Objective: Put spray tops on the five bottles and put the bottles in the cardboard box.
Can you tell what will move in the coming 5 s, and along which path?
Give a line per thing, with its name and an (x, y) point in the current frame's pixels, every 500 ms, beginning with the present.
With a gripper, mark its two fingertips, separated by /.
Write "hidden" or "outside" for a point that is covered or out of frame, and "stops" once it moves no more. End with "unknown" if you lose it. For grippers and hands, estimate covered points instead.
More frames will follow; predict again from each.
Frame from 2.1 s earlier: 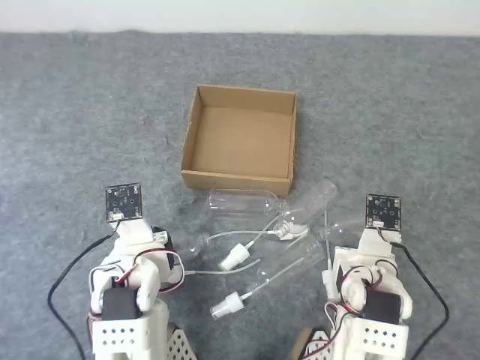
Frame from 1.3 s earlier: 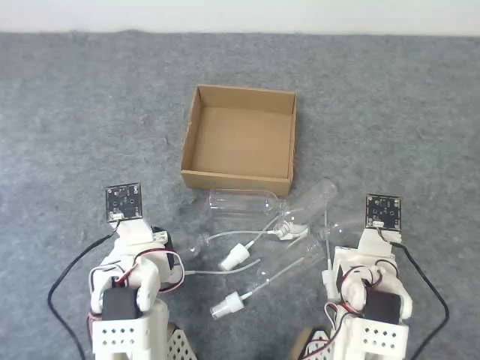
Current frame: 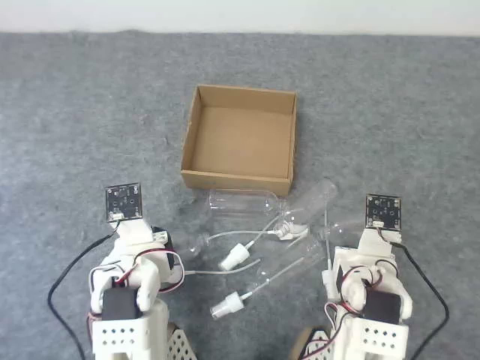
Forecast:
white spray top with tube: (329, 266) (329, 266) (329, 266) (329, 266) (329, 266) (329, 266) (329, 266) (329, 266) (329, 266) (333, 266) (341, 265)
right gripper: (360, 247)/(367, 248) (360, 247)/(367, 248) (360, 247)/(367, 248) (360, 239)/(367, 239) (363, 223)/(369, 222) (371, 208)/(379, 205) (361, 223)/(370, 214) (345, 236)/(361, 217) (333, 244)/(352, 214) (340, 248)/(361, 215) (350, 247)/(377, 219)

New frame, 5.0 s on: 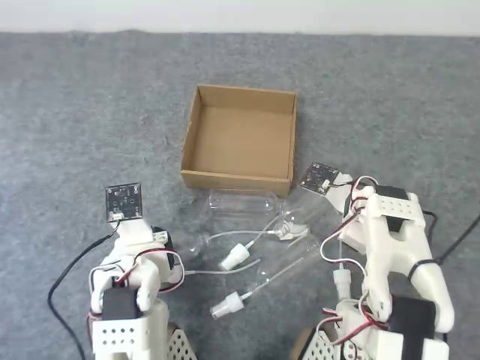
right gripper: (350, 247)/(377, 219) (352, 240)/(385, 219) (353, 234)/(392, 220) (346, 231)/(383, 210) (350, 236)/(379, 205) (353, 238)/(377, 204) (352, 238)/(376, 204) (352, 239)/(375, 205) (355, 239)/(379, 206) (356, 238)/(384, 209) (356, 238)/(384, 210)

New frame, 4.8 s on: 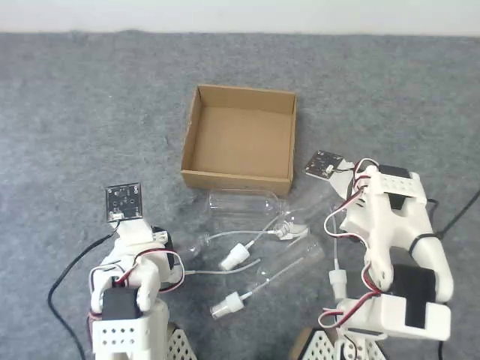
clear plastic bottle: hidden (373, 229) (373, 229) (371, 227) (369, 226) (368, 224) (367, 220) (366, 211) (345, 207) (319, 205) (305, 201)
right gripper: (356, 238)/(384, 209) (356, 238)/(385, 212) (356, 236)/(385, 215) (356, 235)/(382, 214) (355, 234)/(380, 212) (353, 233)/(378, 211) (352, 228)/(377, 206) (349, 219)/(377, 197) (327, 215)/(358, 194) (300, 212)/(335, 193) (282, 202)/(319, 185)

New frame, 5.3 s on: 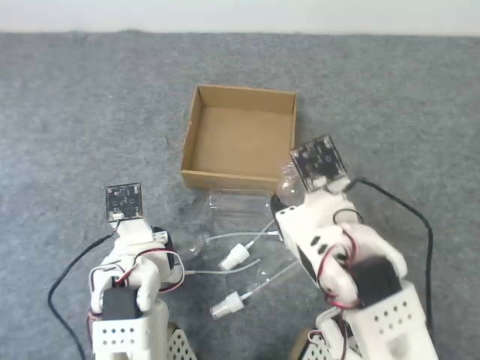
clear plastic bottle: (301, 198) (300, 201) (301, 202) (303, 202) (309, 200) (310, 199) (316, 196) (332, 189) stops
left gripper: (149, 229)/(155, 227) (149, 229)/(155, 227) (149, 229)/(155, 227) (150, 229)/(156, 227) (151, 223)/(157, 221) (139, 208)/(145, 208) (149, 225)/(155, 227) (173, 242)/(182, 248) (190, 247)/(202, 256) (205, 248)/(219, 262) (213, 249)/(228, 265)
right gripper: (275, 194)/(312, 178) (274, 193)/(311, 178) (275, 194)/(312, 180) (277, 193)/(314, 180) (283, 191)/(321, 178) (284, 190)/(322, 178) (292, 185)/(330, 176) (308, 175)/(347, 170) stops

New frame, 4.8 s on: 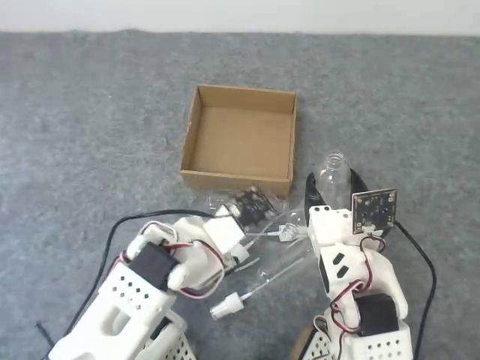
clear plastic bottle: (308, 205) (308, 205) (309, 205) (312, 206) (325, 212) (330, 214) stops
clear plastic bottle: (246, 204) (246, 204) (246, 204) (243, 204) (227, 205) (220, 205) stops
white spray top with tube: (245, 247) (245, 247) (245, 244) (237, 236) (227, 217) (203, 201) (171, 198) (136, 216) (120, 213) stops
white spray top with tube: (270, 233) (270, 233) (270, 233) (272, 229) (276, 219) (278, 213) stops
left gripper: (214, 249)/(229, 265) (213, 250)/(228, 266) (216, 251)/(229, 266) (211, 244)/(220, 256) (200, 224)/(209, 236) (175, 208)/(184, 220) (139, 205)/(146, 218) (102, 218)/(105, 233) (84, 220)/(91, 236) (78, 219)/(90, 237) (77, 221)/(93, 236)

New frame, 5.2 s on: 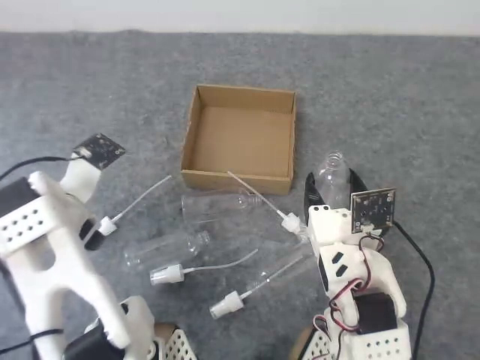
clear plastic bottle: (220, 205) (220, 205) (220, 205) (220, 205) (220, 205) (222, 209) (221, 208) (221, 207) (221, 206) (222, 209) (227, 218)
clear plastic bottle: (166, 250) (166, 250) (166, 250) (166, 250) (166, 250) (166, 250) (166, 250) (166, 250) (166, 250) (166, 255) (167, 274)
white spray top with tube: (120, 216) (120, 216) (120, 216) (120, 216) (121, 217) (127, 220) (129, 219) (130, 217) (131, 215) (131, 218) (130, 236)
white spray top with tube: (193, 269) (193, 269) (193, 269) (193, 269) (193, 269) (193, 269) (193, 269) (193, 269) (193, 269) (194, 274) (195, 293)
left gripper: (78, 222)/(96, 235) (77, 225)/(101, 227) (77, 232)/(108, 218) (76, 238)/(116, 212) (75, 236)/(112, 205) (72, 244)/(91, 220) (75, 242)/(102, 215) (78, 241)/(113, 210) (82, 238)/(119, 207) (87, 234)/(108, 211) (89, 232)/(101, 217)

